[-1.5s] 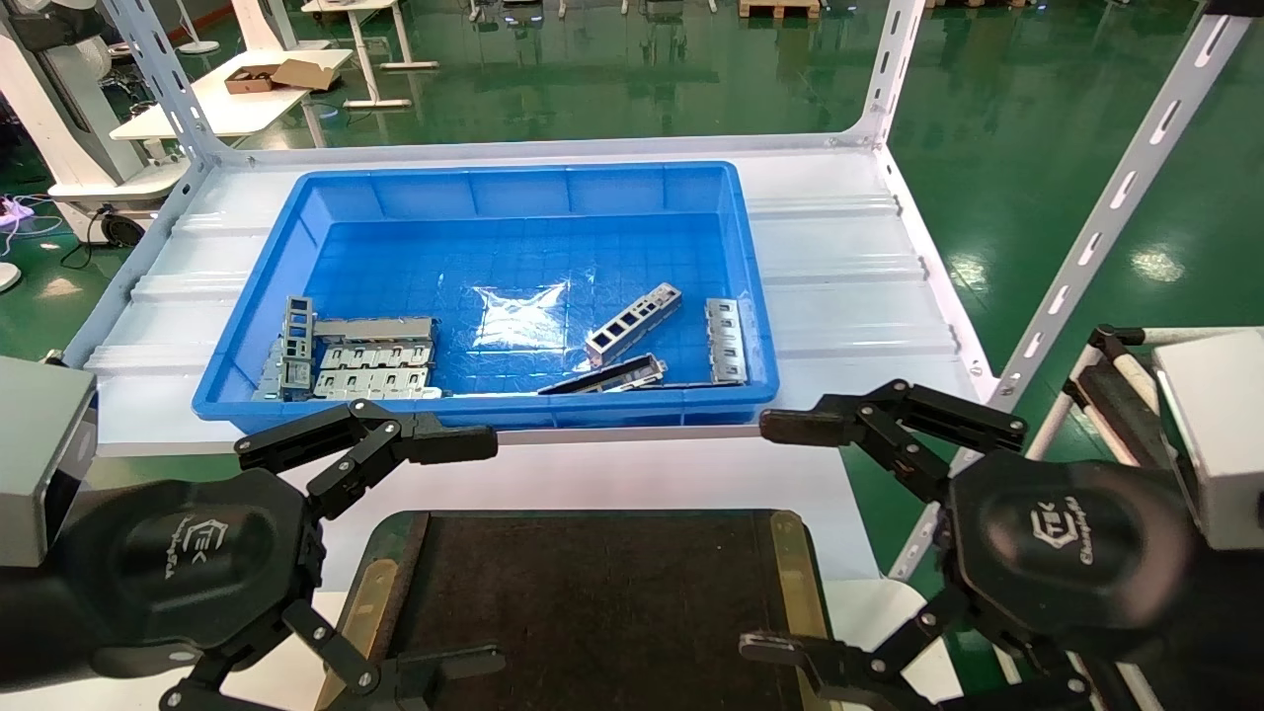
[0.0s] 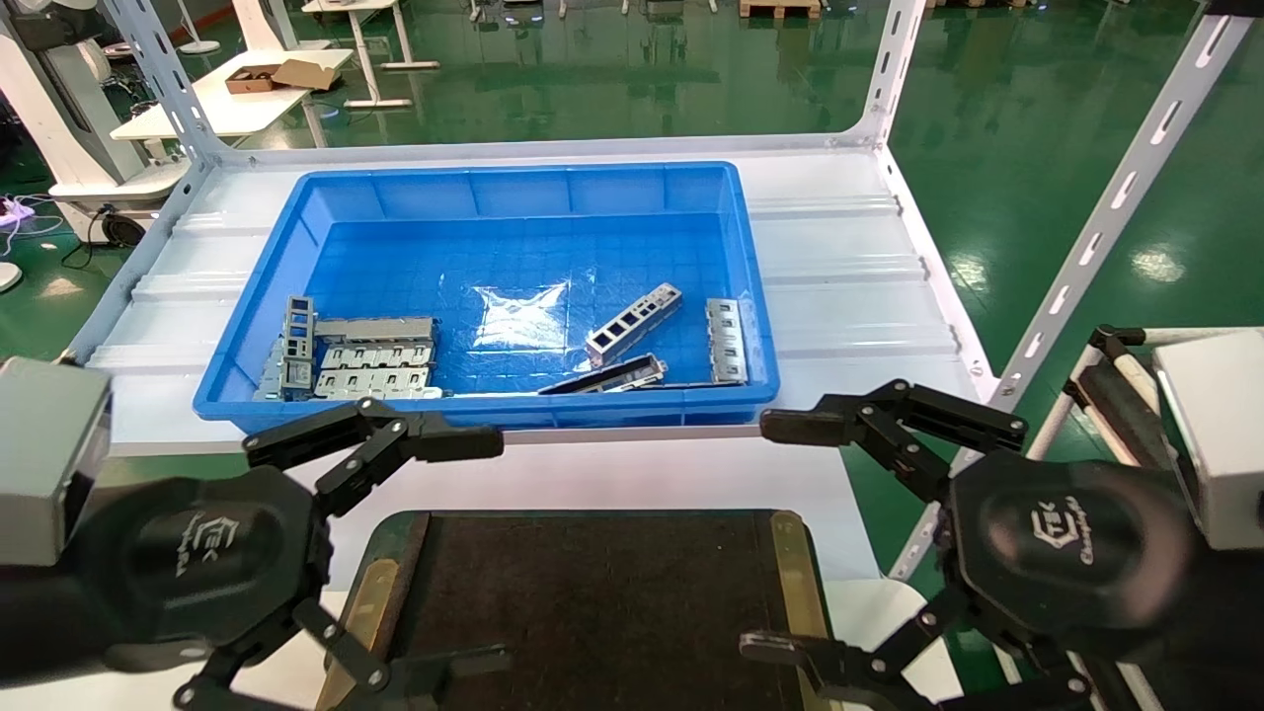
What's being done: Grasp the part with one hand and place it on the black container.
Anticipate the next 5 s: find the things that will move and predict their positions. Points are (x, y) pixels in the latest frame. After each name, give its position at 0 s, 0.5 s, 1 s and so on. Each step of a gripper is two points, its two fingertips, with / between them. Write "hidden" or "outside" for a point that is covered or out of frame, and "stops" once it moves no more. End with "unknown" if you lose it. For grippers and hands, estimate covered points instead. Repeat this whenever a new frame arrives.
perforated silver metal bracket: (634, 322) (634, 322) (634, 322) (634, 322) (634, 322) (633, 316) (629, 289) (624, 262) (641, 264) (662, 371) (650, 483)
robot's left gripper: (445, 615)/(448, 443) (536, 467)/(509, 348) (627, 328)/(579, 250) (662, 290)/(609, 238) (652, 303)/(598, 261) (636, 325)/(586, 287) (626, 331)/(591, 304) (613, 289)/(597, 279) (626, 240)/(615, 232) (620, 366)/(611, 353) (608, 565)/(599, 551)
robot's right gripper: (769, 614)/(780, 446) (769, 614)/(780, 446) (769, 614)/(780, 446) (769, 614)/(780, 446) (769, 614)/(780, 446) (765, 608)/(776, 449) (751, 582)/(761, 466) (741, 542)/(745, 497) (740, 524)/(741, 514) stops

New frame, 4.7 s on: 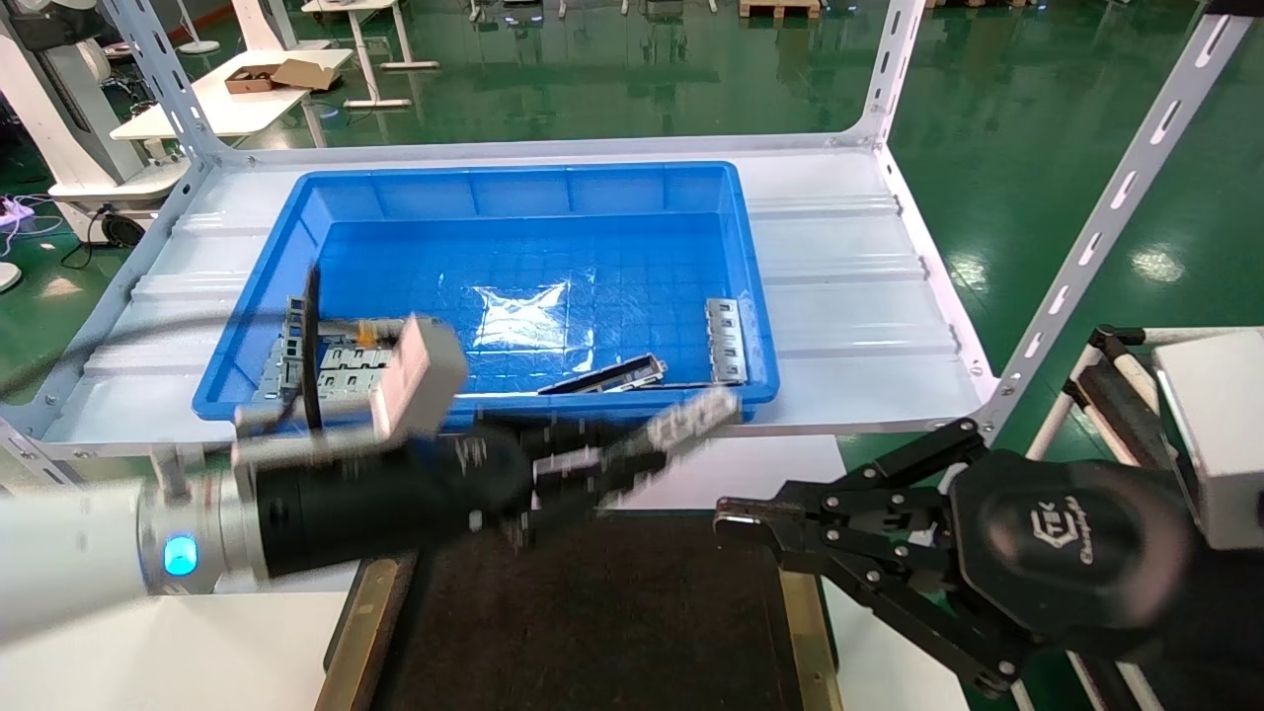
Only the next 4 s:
perforated silver metal bracket: (668, 436) (639, 514) (610, 591) (609, 571) (613, 580) (617, 590) (623, 595) stops
robot's left gripper: (619, 450)/(610, 436) (603, 606)/(592, 594) (599, 598)/(587, 594) (602, 581)/(589, 581) (607, 593)/(594, 594) (610, 609)/(597, 610) (616, 615)/(600, 616) (647, 593)/(614, 591) (669, 616)/(616, 586)
robot's right gripper: (740, 523)/(741, 515) (740, 523)/(741, 515) (740, 523)/(741, 515) (740, 523)/(741, 515) (740, 523)/(741, 515) (740, 523)/(741, 515) (740, 526)/(741, 512) (741, 548)/(747, 492) (754, 588)/(764, 462)

